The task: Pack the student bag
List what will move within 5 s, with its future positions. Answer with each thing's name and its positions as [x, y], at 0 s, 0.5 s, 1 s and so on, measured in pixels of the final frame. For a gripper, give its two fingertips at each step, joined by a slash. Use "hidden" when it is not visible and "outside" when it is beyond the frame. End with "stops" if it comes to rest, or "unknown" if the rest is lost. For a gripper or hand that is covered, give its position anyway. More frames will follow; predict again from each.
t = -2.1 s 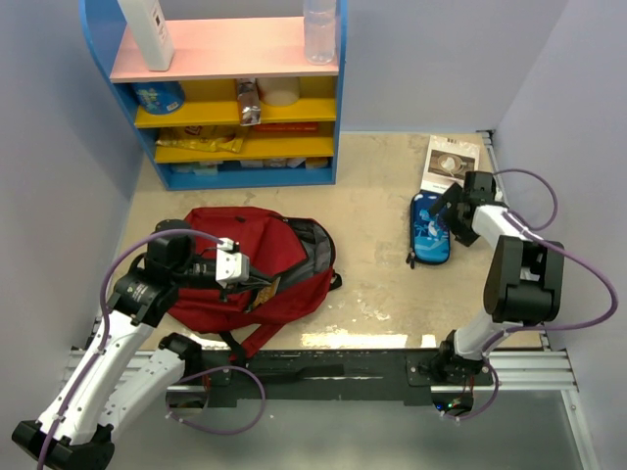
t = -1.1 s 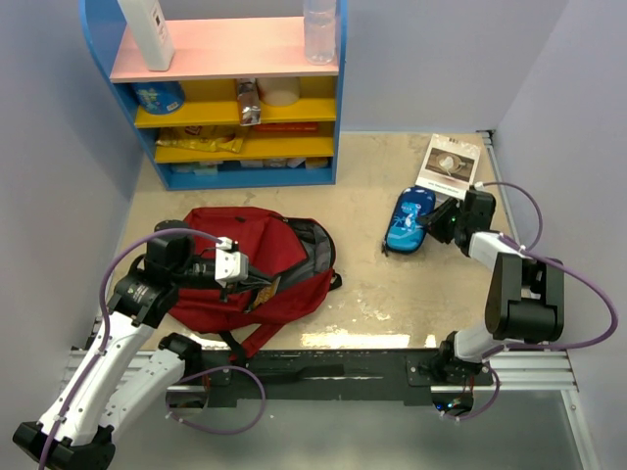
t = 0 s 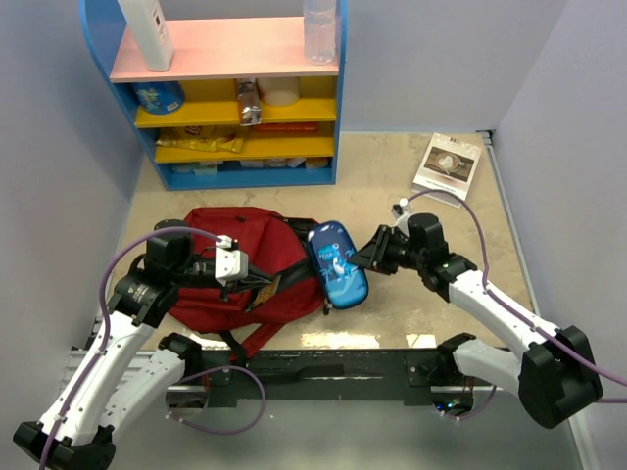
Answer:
red backpack: [251, 269] [249, 270] [248, 272] [247, 275] [247, 277] [246, 277] [242, 278] [236, 280] stops
blue pencil case: [337, 264] [319, 267] [303, 266] [297, 255] [300, 257] [298, 256] [284, 250] [265, 245] [267, 248] [271, 251] [271, 251]
robot's right gripper: [351, 259]/[355, 261] [341, 272]/[346, 275] [308, 252]/[313, 253] [281, 227]/[298, 224] [321, 226]/[336, 225] [345, 271]/[345, 271] [316, 266]/[316, 266] [290, 242]/[290, 242] [310, 209]/[330, 215] [412, 166]/[424, 193] [435, 174]/[446, 202]

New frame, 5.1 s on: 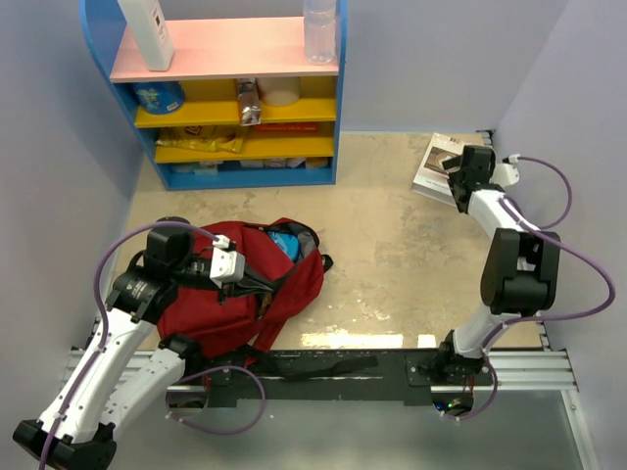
white book with coffee cup cover: [447, 169] [447, 169] [447, 169] [446, 169] [444, 169] [435, 174] [392, 192] [376, 199] [376, 199] [376, 201] [372, 220]
robot's right gripper: [451, 168]/[462, 197] [470, 174]/[479, 203] [461, 186]/[468, 210] [458, 190]/[461, 201] [460, 193]/[461, 196] [451, 196]/[452, 198] [376, 221]/[376, 222] [375, 220]/[392, 241] [401, 192]/[410, 209] [400, 200]/[401, 201] [401, 195]/[401, 195]

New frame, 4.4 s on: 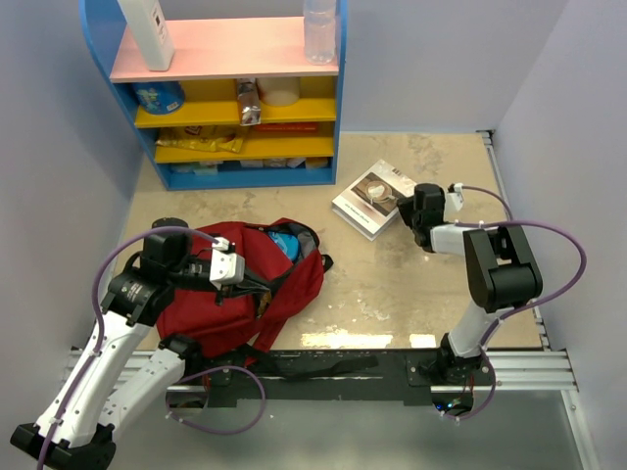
white book with coffee cup cover: [376, 199] [372, 218] [368, 237] [343, 247] [312, 252] [315, 254] [326, 261] [333, 257] [339, 254] [339, 254] [334, 250]
robot's right gripper: [400, 201]/[403, 206] [400, 194]/[400, 194] [392, 222]/[392, 222] [382, 228]/[382, 228] [333, 236]/[333, 236] [297, 205]/[297, 205] [288, 219]/[294, 237] [362, 232]/[380, 256] [363, 266]/[376, 290] [352, 251]/[359, 276] [342, 245]/[344, 255]

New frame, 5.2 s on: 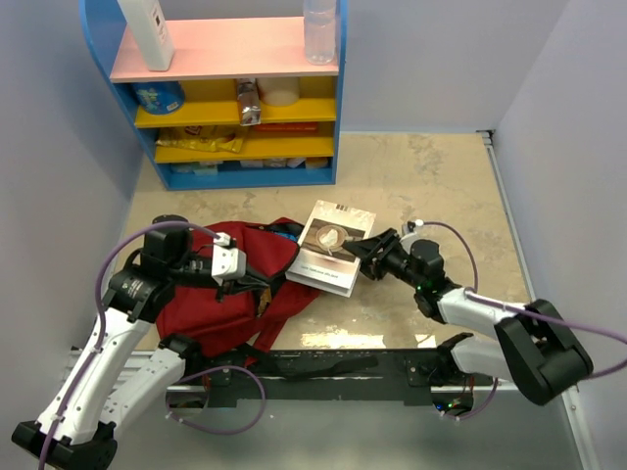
red backpack: [237, 282] [234, 283] [232, 282] [229, 280] [226, 280] [227, 281] [255, 258] [268, 250] [275, 255] [279, 259] [282, 259]
white book with coffee cup cover: [331, 248] [304, 259] [284, 264] [264, 262] [249, 262] hidden hidden hidden hidden hidden hidden
robot's left gripper: [270, 281]/[270, 282] [271, 279]/[271, 279] [269, 284]/[269, 284] [268, 282]/[268, 282] [271, 281]/[271, 282] [275, 277]/[275, 277] [283, 276]/[283, 276] [282, 277]/[282, 277] [286, 285]/[286, 286] [302, 279]/[302, 279] [325, 250]/[326, 261]
robot's right gripper: [343, 247]/[345, 256] [323, 270]/[328, 281] [291, 258]/[294, 268] [261, 243]/[264, 251] [228, 267]/[235, 271] [211, 262]/[219, 267] [247, 220]/[256, 228] [254, 224]/[272, 239] [306, 250]/[325, 255] [352, 242]/[355, 243] [352, 261]/[368, 255]

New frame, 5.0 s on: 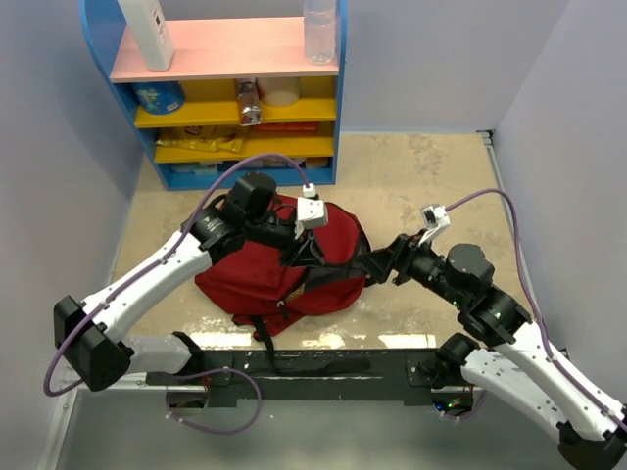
robot's left gripper: [324, 255]/[324, 263] [271, 180]/[283, 213] [256, 232]/[262, 268] [252, 238]/[259, 275] [253, 238]/[258, 277] [261, 250]/[262, 286] [282, 285]/[276, 315] [295, 289]/[289, 315] [296, 293]/[295, 296] [298, 286]/[296, 300] [303, 298]/[303, 299]
robot's right gripper: [355, 257]/[371, 252] [308, 302]/[322, 286] [291, 322]/[309, 315] [267, 327]/[283, 326] [272, 315]/[283, 315] [286, 315]/[286, 315] [292, 316]/[292, 316] [295, 314]/[295, 314] [304, 304]/[305, 304] [328, 298]/[329, 298] [327, 306]/[327, 306]

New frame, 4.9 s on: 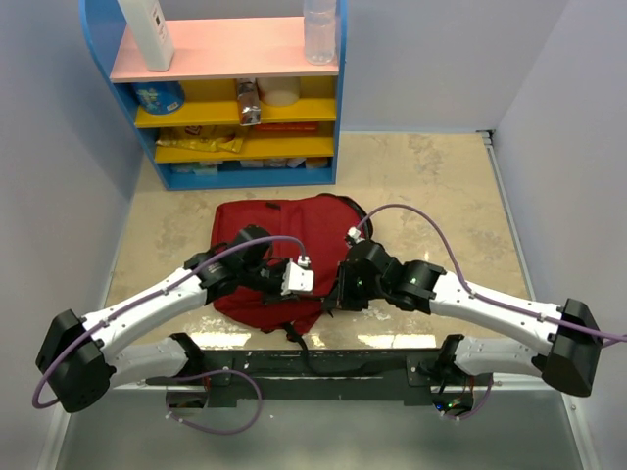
red backpack: [289, 261] [291, 266] [291, 267] [291, 268] [292, 268] [292, 268] [292, 268] [296, 262] [300, 255] [303, 252] [305, 250]
robot's left gripper: [300, 291]/[299, 298] [310, 303]/[310, 303] [306, 302]/[305, 304] [307, 276]/[291, 313] [356, 275]/[340, 310] [372, 291]/[359, 315] [360, 307]/[356, 314] [367, 296]/[367, 296] [383, 249]/[383, 249] [386, 240]/[386, 240] [389, 232]/[389, 232]
robot's right gripper: [324, 306]/[324, 306] [343, 294]/[343, 294] [348, 289]/[348, 289] [347, 280]/[358, 282] [389, 255]/[399, 259] [415, 264]/[424, 269] [419, 267]/[425, 271] [410, 280]/[419, 285] [381, 271]/[394, 276] [348, 262]/[365, 265] [358, 253]/[362, 254]

